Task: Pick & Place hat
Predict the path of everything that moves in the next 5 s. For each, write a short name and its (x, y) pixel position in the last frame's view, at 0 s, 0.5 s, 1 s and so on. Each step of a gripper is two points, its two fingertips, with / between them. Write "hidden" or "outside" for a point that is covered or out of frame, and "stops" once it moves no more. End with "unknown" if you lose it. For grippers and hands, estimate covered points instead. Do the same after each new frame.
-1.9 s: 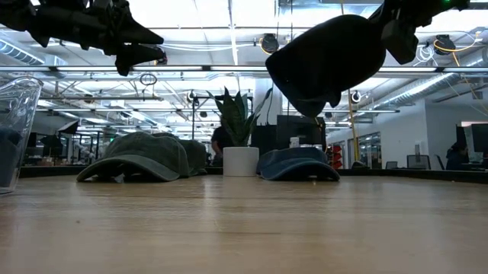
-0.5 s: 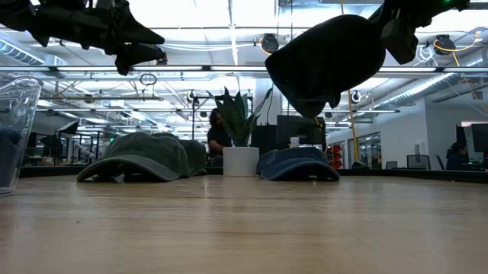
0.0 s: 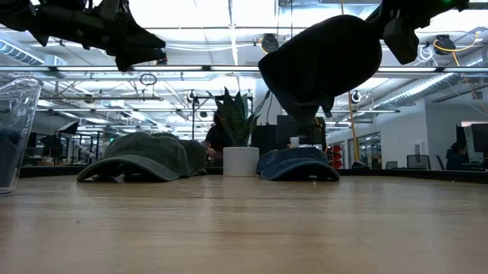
dark baseball cap: (319, 64) (295, 50) (284, 34) (272, 17) (267, 7) (268, 5) (268, 4) (271, 4) (270, 3) (266, 1) (270, 2)
robot's left gripper: (166, 53)/(166, 43) (177, 55)/(177, 38) (200, 61)/(198, 47) (205, 54)/(197, 42) (206, 6)/outside (227, 6)/(228, 4) outside outside outside outside outside
robot's right gripper: (353, 34)/(353, 34) (335, 21)/(335, 21) outside outside outside outside outside outside outside outside outside

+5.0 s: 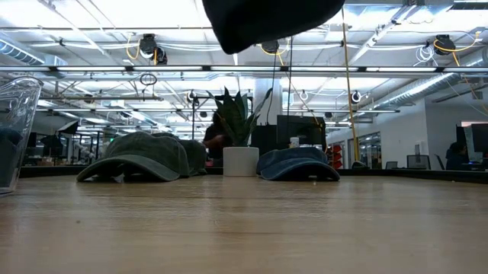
dark baseball cap: (270, 2) (270, 2) (268, 3) (263, 4) (258, 5) (254, 3) (251, 2) (250, 0) (263, 1) (269, 1) (267, 0)

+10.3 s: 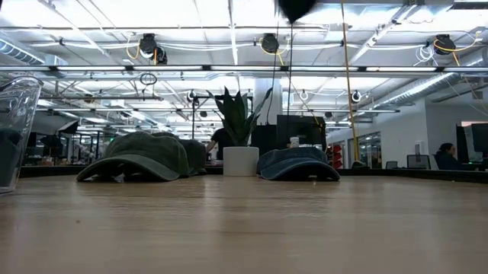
dark baseball cap: (296, 0) (296, 0) (297, 0) (301, 0) (309, 0) (290, 0) hidden hidden hidden hidden hidden

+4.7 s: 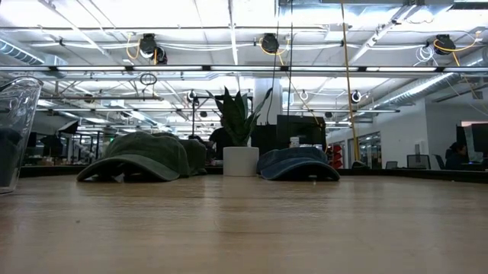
dark baseball cap: hidden hidden hidden (299, 0) hidden hidden hidden (274, 0) (255, 0) (231, 0) (135, 2)

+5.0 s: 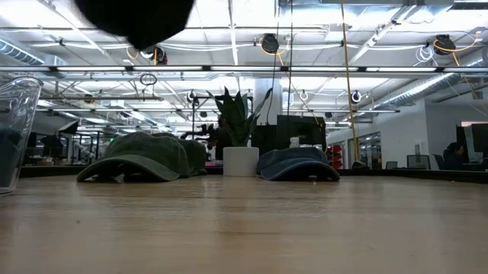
dark baseball cap: (135, 2) (34, 21) (19, 20) (4, 19) (2, 24) (0, 50) (1, 60) (1, 62) (0, 62) hidden hidden
clear plastic bin: (12, 135) (12, 135) (12, 135) (11, 135) (10, 135) (4, 129) (3, 128) (3, 128) (3, 128) (3, 128) (2, 123)

